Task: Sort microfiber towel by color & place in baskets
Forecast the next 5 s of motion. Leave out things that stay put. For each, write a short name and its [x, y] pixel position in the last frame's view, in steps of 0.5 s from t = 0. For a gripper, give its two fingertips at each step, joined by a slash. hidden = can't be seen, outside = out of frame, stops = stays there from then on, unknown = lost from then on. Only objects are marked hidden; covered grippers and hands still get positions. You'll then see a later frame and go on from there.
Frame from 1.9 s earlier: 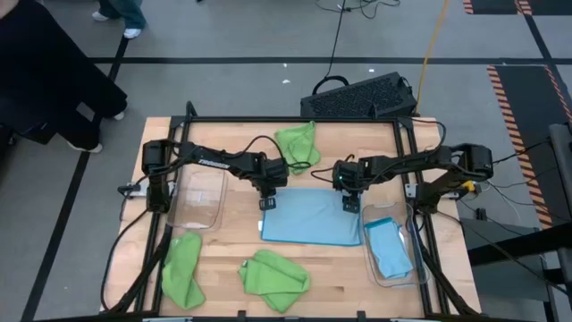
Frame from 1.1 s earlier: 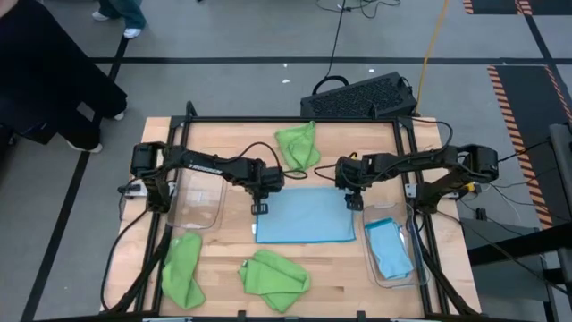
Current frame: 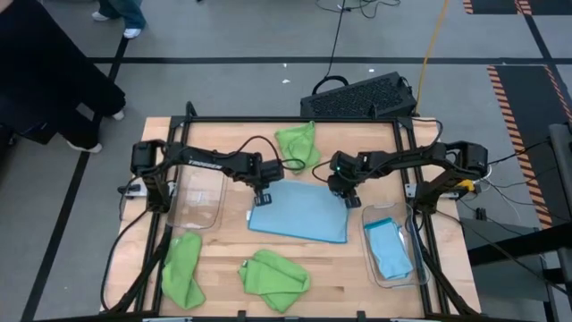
light blue microfiber towel: [299, 210] [295, 207] [301, 178] [302, 145] [306, 199] [304, 209] [301, 222] [299, 227] [300, 220] [306, 209] [313, 198]
robot's left gripper: [265, 182]/[265, 182] [258, 180]/[258, 180] [266, 168]/[266, 168] [259, 140]/[259, 140] [259, 211]/[259, 211] [266, 236]/[266, 237] [265, 251]/[266, 258] [270, 228]/[274, 237] [263, 236]/[268, 246] [258, 241]/[262, 252] [269, 250]/[273, 259]
robot's right gripper: [339, 196]/[337, 189] [343, 190]/[343, 190] [331, 156]/[331, 156] [342, 131]/[342, 131] [347, 202]/[347, 202] [343, 218]/[343, 218] [346, 225]/[344, 213] [320, 221]/[320, 210] [326, 200]/[326, 189] [319, 177]/[320, 165] [325, 246]/[321, 233]

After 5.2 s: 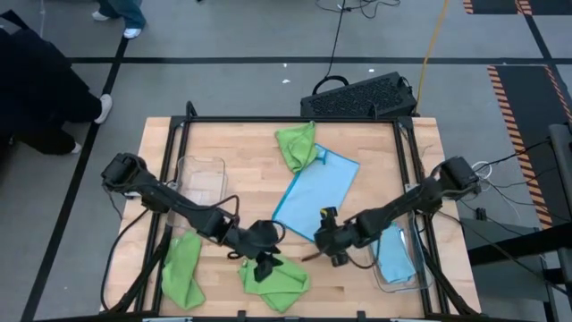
light blue microfiber towel: [316, 193] [314, 195] [312, 197] [300, 217] [296, 225] [300, 219] [304, 211] [307, 208] [309, 208] [305, 212] [297, 220]
robot's left gripper: [280, 253]/[283, 264] [274, 257]/[276, 269] [238, 226]/[240, 238] [217, 218]/[216, 231] [214, 223]/[212, 236] [205, 235]/[203, 249] [220, 209]/[220, 222] [231, 189]/[232, 201] [232, 184]/[233, 197] [232, 190]/[231, 202] [224, 201]/[223, 213]
robot's right gripper: [321, 244]/[318, 232] [289, 237]/[289, 225] [292, 232]/[293, 225] [280, 251]/[280, 251] [270, 261]/[270, 261] [289, 234]/[289, 234] [297, 196]/[297, 195] [314, 194]/[314, 194] [313, 194]/[313, 193] [306, 204]/[306, 204] [271, 246]/[271, 246]

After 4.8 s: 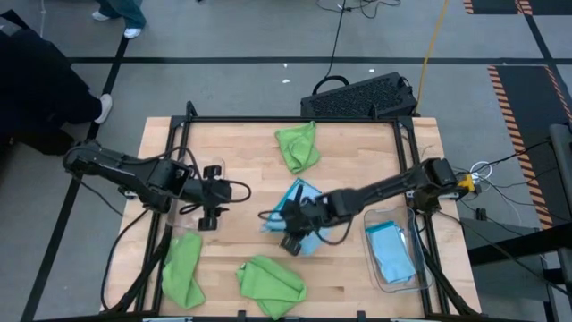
robot's left gripper: [230, 198]/[229, 210] [220, 206]/[219, 218] [221, 204]/[220, 216] [222, 200]/[222, 212] [221, 200]/[220, 212] [220, 199]/[221, 212] [222, 196]/[222, 208] [228, 204]/[226, 217] [238, 211]/[236, 224] stops
robot's right gripper: [285, 231]/[285, 231] [277, 248]/[277, 248] [288, 224]/[288, 224] [300, 211]/[300, 211] [301, 212]/[301, 212] [298, 207]/[299, 207] [300, 201]/[300, 201] [301, 200]/[304, 194] [294, 219]/[295, 211] [288, 222]/[288, 215] [291, 195]/[293, 188]

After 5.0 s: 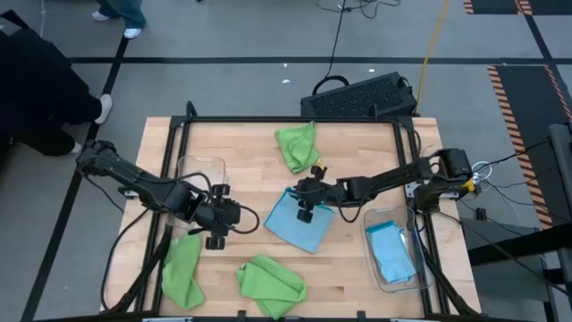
robot's left gripper: [236, 215]/[235, 227] [253, 218]/[253, 230] [252, 218]/[253, 230] [252, 218]/[253, 230] [252, 219]/[252, 231] [254, 217]/[255, 229] [255, 216]/[256, 229] [257, 215]/[258, 228] [257, 213]/[258, 226] [258, 213]/[259, 226] [271, 215]/[272, 228]
robot's right gripper: [291, 195]/[293, 188] [310, 206]/[313, 199] [321, 210]/[329, 204] [324, 214]/[328, 208] [329, 218]/[332, 214] [330, 218]/[330, 218] [327, 215]/[330, 211] [330, 215]/[332, 213] [327, 217]/[328, 216] [337, 223]/[337, 223] [340, 216]/[343, 214]

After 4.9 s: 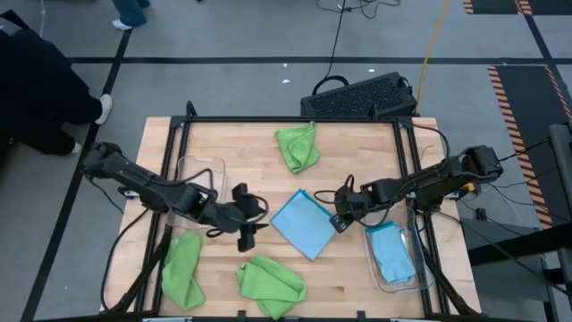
light blue microfiber towel: [306, 224] [306, 224] [303, 221] [299, 217] [299, 217] [298, 218] [297, 218] [296, 219] [294, 221] [285, 222] [285, 223]
robot's left gripper: [267, 213]/[269, 225] [286, 220]/[287, 231] [284, 214]/[286, 225] [265, 193]/[267, 203] [287, 202]/[291, 213] [286, 223]/[291, 234] [285, 223]/[295, 236] [284, 225]/[290, 236] [273, 226]/[276, 232] [268, 218]/[272, 232] [265, 212]/[270, 225]
robot's right gripper: [339, 219]/[341, 217] [325, 217]/[327, 214] [322, 225]/[322, 225] [307, 220]/[307, 220] [314, 217]/[310, 210] [316, 218]/[307, 206] [308, 218]/[299, 207] [307, 220]/[300, 210] [315, 227]/[309, 214] [308, 230]/[302, 214] [297, 226]/[295, 208]

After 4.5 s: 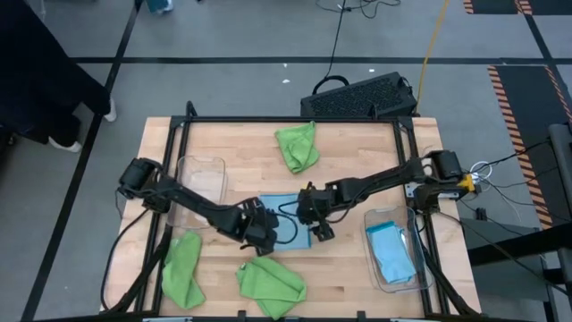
robot's left gripper: [268, 218]/[272, 232] [265, 212]/[270, 225] [269, 219]/[272, 230] [267, 222]/[270, 233] [267, 229]/[267, 230] [265, 229]/[265, 230] [265, 228]/[266, 230] [272, 222]/[274, 235] [275, 223]/[278, 236] [269, 228]/[271, 234] [276, 229]/[276, 231]
robot's right gripper: [308, 230]/[302, 214] [297, 226]/[295, 208] [298, 226]/[296, 210] [299, 232]/[296, 219] [299, 228]/[298, 223] [299, 224]/[298, 223] stops

